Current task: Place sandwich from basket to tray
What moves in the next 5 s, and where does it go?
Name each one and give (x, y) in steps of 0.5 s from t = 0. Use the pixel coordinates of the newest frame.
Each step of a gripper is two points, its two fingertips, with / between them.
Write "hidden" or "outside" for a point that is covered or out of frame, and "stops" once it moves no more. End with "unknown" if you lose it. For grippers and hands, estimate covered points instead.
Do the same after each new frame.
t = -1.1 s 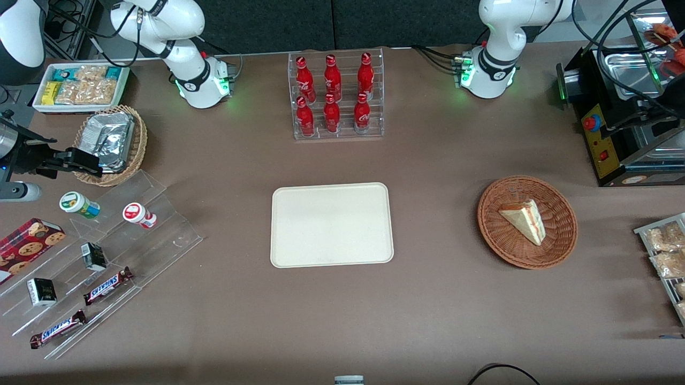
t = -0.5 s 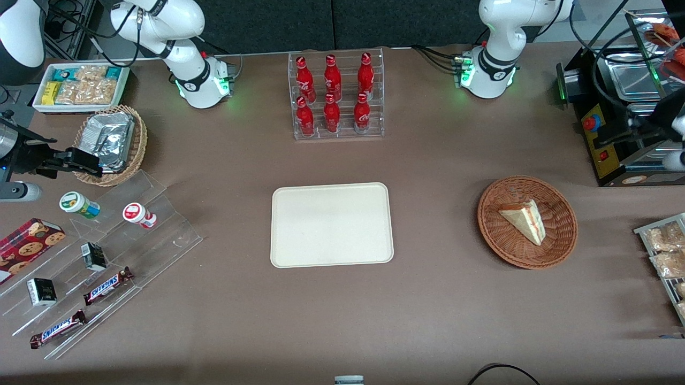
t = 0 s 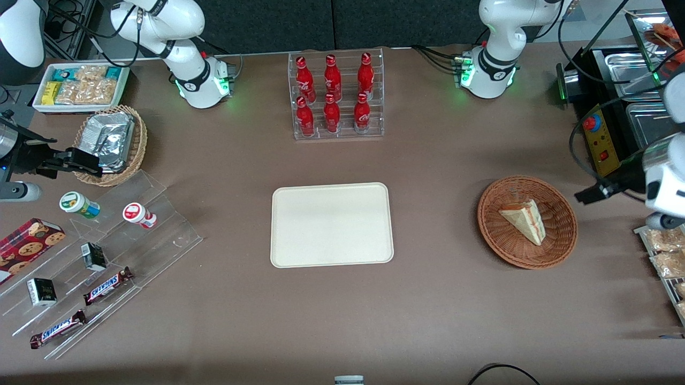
triangular sandwich: (524, 220) (524, 220) (524, 220) (524, 220) (524, 220) (524, 220) (524, 222) (513, 218) (454, 218) (396, 220) (369, 224)
gripper: (579, 197)/(611, 179) (557, 222)/(574, 196) (542, 226)/(555, 200) (529, 222)/(542, 198) (523, 222)/(536, 198) (518, 219)/(528, 203) (522, 216)/(526, 210) (511, 205)/(516, 200) (449, 201)/(454, 198) (385, 201)/(391, 199) (363, 207)/(369, 206)

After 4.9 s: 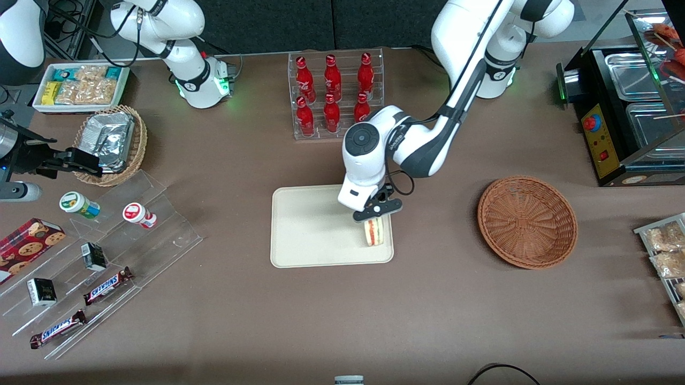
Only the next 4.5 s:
triangular sandwich: (374, 225) (352, 220) (347, 223) stops
gripper: (368, 208)/(374, 206) (349, 205)/(355, 204) (345, 210)/(351, 208) (334, 212)/(358, 207) (348, 220)/(380, 209) (427, 218)/(461, 199) (507, 188)/(548, 172) (577, 131)/(624, 121) (595, 104)/(641, 96) (594, 103)/(641, 99)

